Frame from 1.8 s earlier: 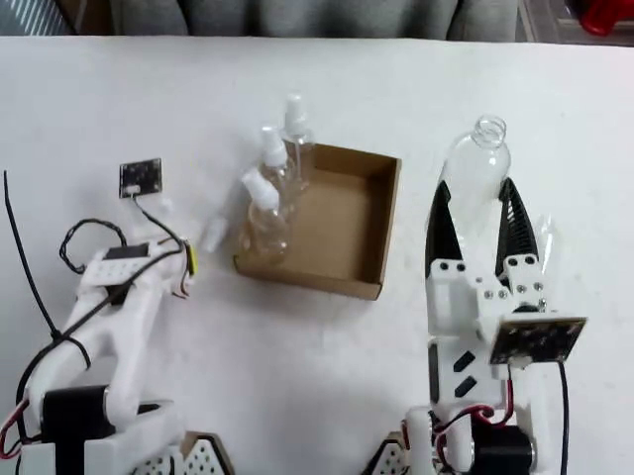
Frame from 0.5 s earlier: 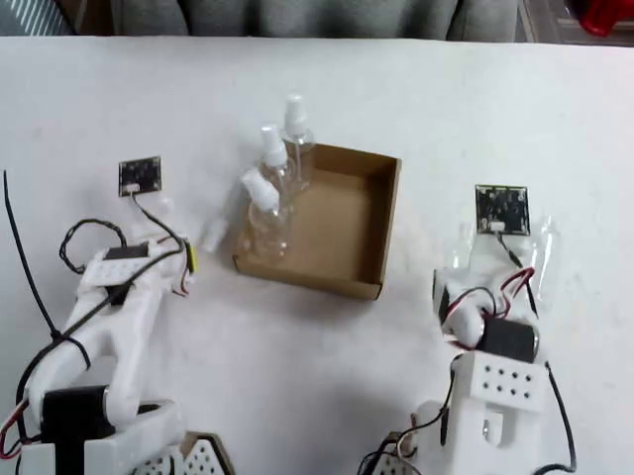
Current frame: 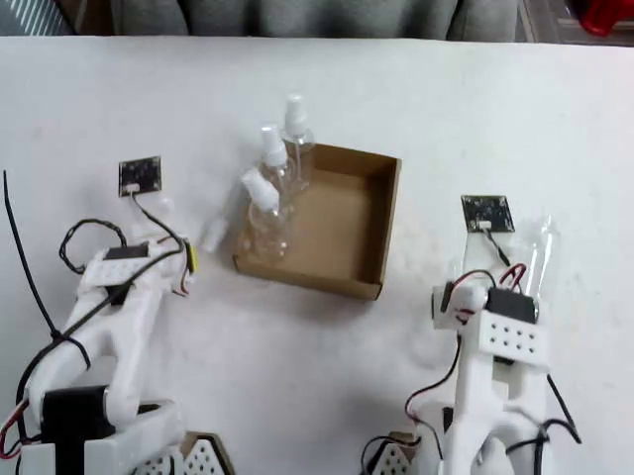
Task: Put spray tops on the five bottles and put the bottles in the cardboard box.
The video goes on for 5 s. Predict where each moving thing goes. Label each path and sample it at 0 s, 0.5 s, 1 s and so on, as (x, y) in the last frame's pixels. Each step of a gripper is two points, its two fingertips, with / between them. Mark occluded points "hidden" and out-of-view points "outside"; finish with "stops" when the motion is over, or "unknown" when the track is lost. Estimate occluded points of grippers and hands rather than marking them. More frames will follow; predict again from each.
left gripper: (151, 252)/(172, 253) (151, 252)/(172, 253) (153, 252)/(175, 253) (155, 251)/(176, 253) (155, 251)/(176, 253) (155, 251)/(176, 253) (155, 251)/(176, 253) (155, 251)/(176, 253) (155, 251)/(176, 253) (148, 247)/(170, 248) (138, 242)/(161, 240)
right gripper: (451, 293)/(504, 295) (455, 282)/(508, 285) (454, 280)/(507, 283) (458, 277)/(509, 280) (445, 284)/(495, 288) (442, 282)/(490, 286) (435, 283)/(483, 287) (428, 291)/(477, 293) (432, 283)/(481, 286) (418, 264)/(472, 261) (397, 242)/(457, 232)

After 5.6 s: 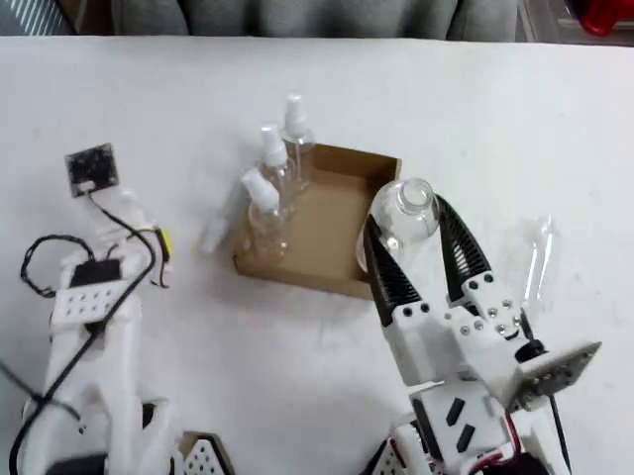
clear plastic bottle: (398, 223) (347, 246) (301, 272) (297, 280) (295, 284) (294, 285) (294, 285) (295, 286) stops
white spray top: hidden hidden (16, 55) (147, 53) (238, 59) (235, 108) (235, 128) (219, 123) (248, 130) (262, 171) (276, 213)
left gripper: (127, 235)/(150, 231) (49, 161)/(83, 146) (2, 69)/(47, 46) (124, 52)/(182, 46) (212, 53)/(275, 56) (213, 99)/(268, 103) (214, 118)/(266, 122) (196, 111)/(253, 113) (229, 119)/(276, 124) (244, 162)/(289, 171) (259, 206)/(301, 218)
right gripper: (369, 214)/(437, 194) (316, 246)/(375, 215) (269, 277)/(319, 237) (265, 285)/(312, 245) (263, 291)/(308, 251) (262, 291)/(306, 252) (262, 290)/(307, 252) (263, 293)/(307, 254) (263, 292)/(308, 254) (265, 295)/(311, 256) (267, 299)/(314, 258)

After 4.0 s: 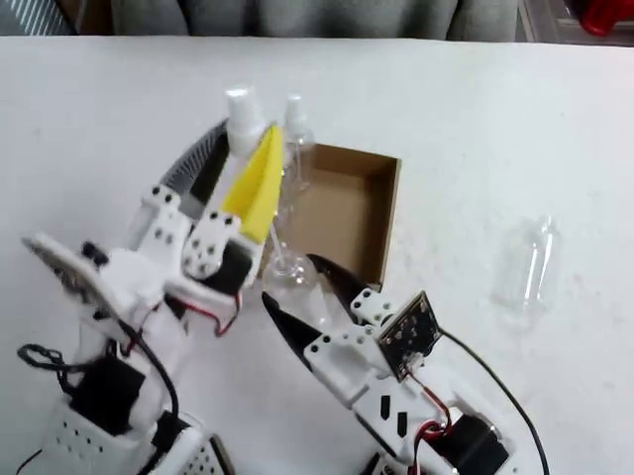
clear plastic bottle: (295, 286) (298, 286) (300, 285) (303, 284) (306, 282) (315, 275) (345, 250) (357, 220) (329, 201) (309, 200) (337, 186)
white spray top: (248, 130) (262, 171) (276, 213) (286, 231) (293, 234) (307, 231) (351, 204) (378, 179) (355, 163) (333, 160) (365, 154)
left gripper: (229, 119)/(276, 124) (244, 162)/(289, 171) (259, 206)/(301, 218) (264, 222)/(315, 246) (262, 218)/(331, 262) (259, 219)/(333, 271) (251, 234)/(284, 258) (275, 254)/(282, 260) (311, 266)/(317, 273) (278, 256)/(286, 261) (222, 245)/(230, 247)
right gripper: (263, 292)/(308, 254) (265, 295)/(311, 256) (267, 299)/(314, 258) (269, 296)/(317, 256) (272, 289)/(320, 251) (281, 277)/(330, 243) (316, 244)/(368, 221) (332, 211)/(391, 195) (303, 194)/(367, 178) (283, 192)/(342, 178) (316, 173)/(373, 167)

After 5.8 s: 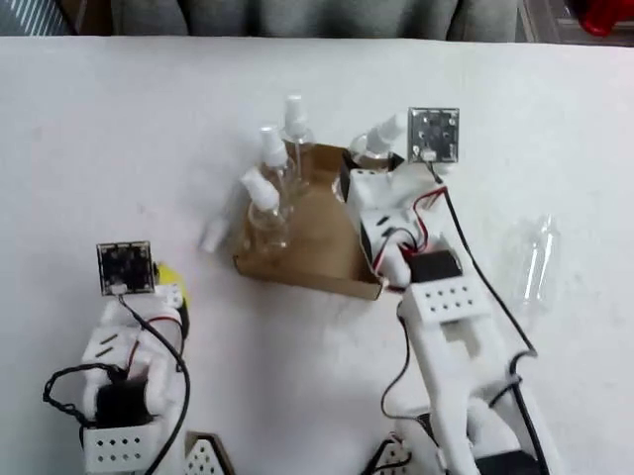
white spray top: (383, 136) (375, 130) (369, 134) (370, 136) (367, 136) (366, 134) (373, 133) (379, 133) (378, 133) hidden hidden
right gripper: (345, 152)/(394, 153) (341, 153)/(390, 150) (339, 159)/(387, 153) (342, 160)/(389, 154) (340, 161)/(388, 154) (341, 161)/(388, 153) (345, 166)/(392, 156) (349, 171)/(395, 160) (346, 172)/(393, 160) (344, 172)/(397, 160) (341, 173)/(412, 157)

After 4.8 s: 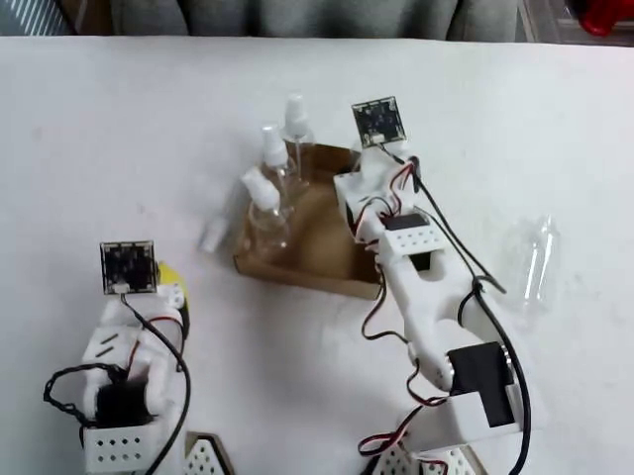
right gripper: (344, 172)/(414, 157) (338, 173)/(409, 156) (328, 177)/(396, 159) (339, 181)/(415, 164) (368, 217)/(452, 206) (417, 251)/(502, 250) (448, 267)/(519, 270) (481, 279)/(538, 287) (515, 256)/(570, 275) (535, 229)/(584, 252) (528, 219)/(576, 239)

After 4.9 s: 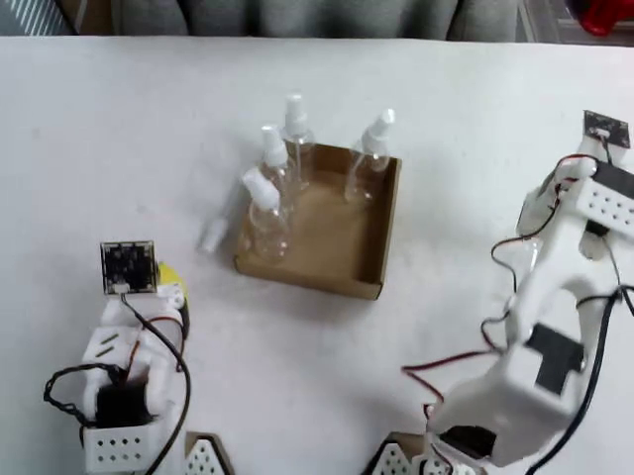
clear plastic bottle: (528, 267) (528, 267) (528, 265) (506, 249) hidden (313, 351) (304, 349) stops
right gripper: (530, 217)/(579, 237) (518, 228)/(567, 246) (507, 238)/(553, 253) (468, 237)/(515, 246) (389, 269)/(438, 256) (304, 334)/(343, 303) (274, 350)/(310, 318) (276, 356)/(315, 321) (281, 362)/(325, 323) (343, 337)/(397, 309) (413, 314)/(474, 312)

